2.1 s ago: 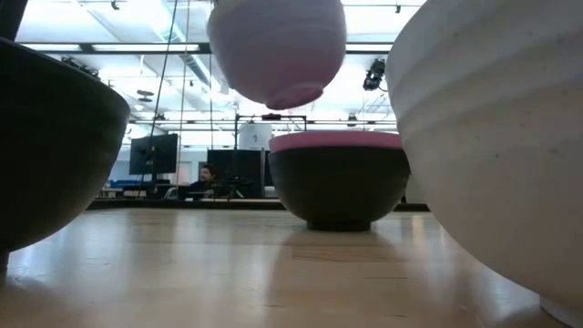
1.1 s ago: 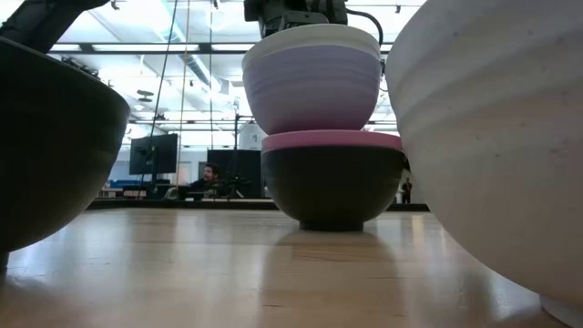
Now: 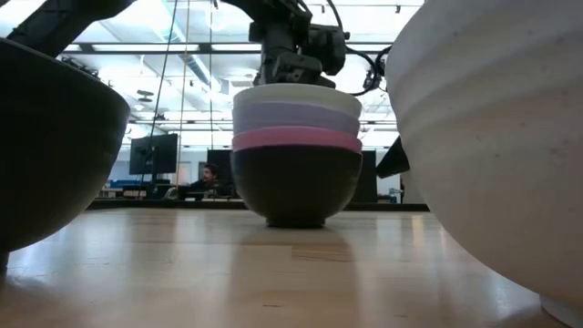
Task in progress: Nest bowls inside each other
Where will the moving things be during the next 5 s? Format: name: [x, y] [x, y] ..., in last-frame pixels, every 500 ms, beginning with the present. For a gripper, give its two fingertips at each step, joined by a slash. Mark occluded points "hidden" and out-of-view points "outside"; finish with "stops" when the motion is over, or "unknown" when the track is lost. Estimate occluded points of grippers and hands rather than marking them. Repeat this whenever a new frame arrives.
black bowl: [297, 184] [304, 186] [306, 186] stops
pink bowl: [297, 167] [304, 167] [306, 167] stops
lavender bowl: [297, 145] [303, 138] [305, 144] [306, 152] stops
cream bowl: [297, 127] [303, 121] [306, 126] [307, 135] stops
robot's left gripper: [281, 156]/[282, 154] [288, 161]/[289, 159] [289, 156]/[291, 154] [286, 156]/[293, 145] [284, 147]/[291, 134] [272, 111]/[278, 98] [227, 85]/[231, 75] [156, 100]/[156, 94] [81, 122]/[76, 113] [25, 122]/[7, 104] [8, 103]/outside
robot's right gripper: [376, 169]/[376, 169] [378, 170]/[378, 170] [379, 170]/[379, 170] [379, 171]/[379, 171] [380, 171]/[380, 172] [381, 172]/[381, 172] [395, 167]/[395, 167] [414, 96]/[414, 98] [376, 37]/[376, 38] [306, 69]/[306, 69] [292, 77]/[292, 78]

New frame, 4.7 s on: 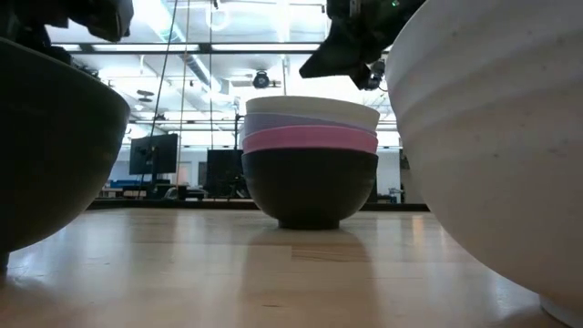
black bowl: [46, 142] [46, 142] [46, 142] [45, 143] [46, 136] [60, 102] [74, 68] [129, 24] [254, 8] [272, 32] [278, 57]
robot's left gripper: [12, 117]/outside outside outside outside outside outside [42, 162]/[41, 161] [164, 59]/[164, 59] [251, 37]/[251, 36] [264, 77]/[264, 76] [283, 100]/[283, 99]
robot's right gripper: [300, 68]/[300, 69] [285, 90]/[285, 90] [274, 106]/[274, 106] [273, 113]/[273, 113] [288, 74]/[288, 75] [325, 79]/[325, 80] [391, 18]/[390, 20] [468, 18]/[468, 20] [475, 17]/[475, 19] [471, 20]/[470, 22] [473, 21]/[473, 24]

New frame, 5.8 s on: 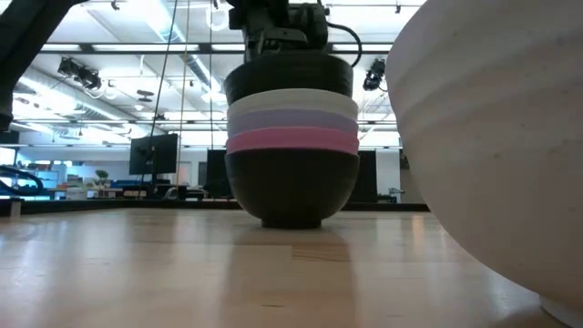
black bowl: [289, 97] [289, 107] [289, 117] stops
robot's left gripper: [278, 134]/[278, 134] [275, 134]/[276, 131] [288, 99]/[291, 91] [283, 107]/[288, 97] [283, 93]/[288, 83] [280, 81]/[281, 79] [282, 87]/[282, 87] [282, 112]/[283, 111] [274, 94]/[275, 92] [246, 67]/[246, 67] [255, 62]/[255, 61]
robot's right gripper: [481, 35]/[481, 37] [484, 40]/[483, 43] [484, 39]/[483, 45] [484, 39]/[483, 45] [469, 47]/[468, 52] [468, 48]/[467, 53] [468, 49]/[467, 52] [477, 74]/[476, 76] [483, 71]/[483, 73] [506, 57]/[505, 69] [535, 40]/[532, 56]

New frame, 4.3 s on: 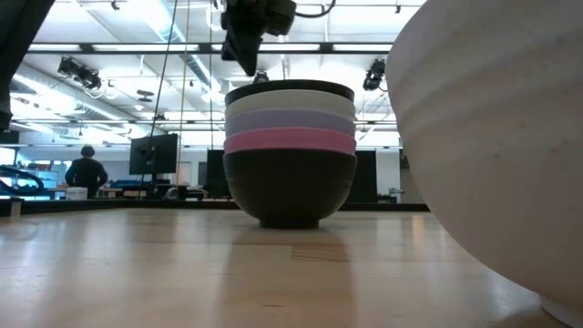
white speckled bowl: [506, 144] [506, 144] [506, 144] [506, 144] [506, 144] [506, 144] [506, 144] [499, 135] [483, 146] stops
robot's left gripper: [250, 76]/[251, 75] [251, 60]/[251, 60] [278, 63]/[278, 63] [325, 19]/[325, 19] [281, 45]/[281, 45] [227, 33]/[226, 31] [220, 36]/[219, 34] [218, 40]/[218, 38] [218, 41]/[217, 39] [218, 41]/[218, 39] [216, 45]/[215, 43]
robot's right gripper: [496, 65]/[496, 70] [525, 46]/[522, 61] [534, 34]/[530, 50] [522, 36]/[517, 50] [570, 40]/[563, 57] outside outside outside outside outside outside

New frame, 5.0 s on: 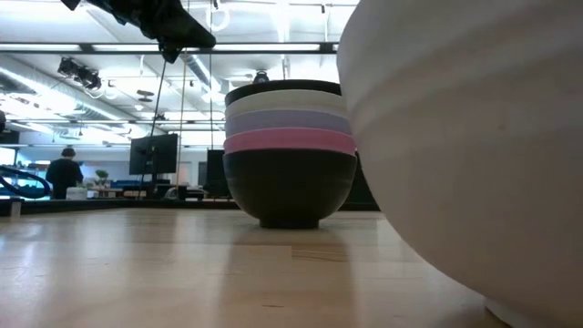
white speckled bowl: [484, 146] [495, 146] [507, 138] [496, 131] [453, 58] [388, 8] [314, 3] [296, 19] [292, 41] [289, 74] [285, 103]
robot's left gripper: [216, 45]/[215, 43] [214, 47]/[214, 45] [214, 47]/[214, 45] [214, 46]/[214, 45] [215, 46]/[214, 44] [216, 44]/[216, 42] [216, 44]/[216, 42] [218, 55]/[218, 54] [218, 59]/[218, 58] stops
robot's right gripper: outside outside outside [503, 156]/[502, 156] [433, 61]/[432, 62] outside outside [320, 12]/[320, 13] [309, 77]/[309, 78] [298, 85]/[298, 86] [293, 100]/[293, 100]

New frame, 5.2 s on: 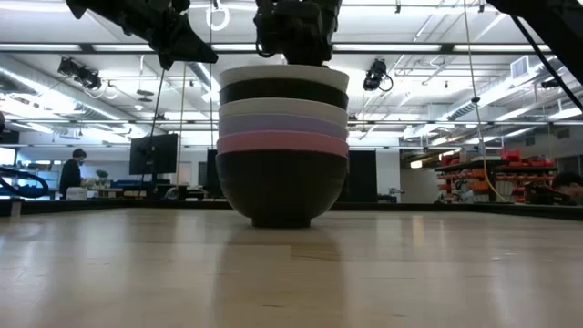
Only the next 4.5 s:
robot's left gripper: [218, 61]/[218, 60] [218, 60]/[218, 60] [217, 62]/[217, 62] [215, 66]/[215, 65] [215, 67]/[215, 66] [216, 64]/[216, 63] [216, 59]/[216, 59] [198, 66]/[198, 65] [176, 51]/[176, 50] [164, 40]/[164, 39]
robot's right gripper: [291, 96]/[293, 99] [290, 89]/[294, 96] [293, 43]/[295, 48] [297, 63]/[297, 63] [314, 95]/[314, 95] [313, 51]/[313, 51] outside outside outside outside

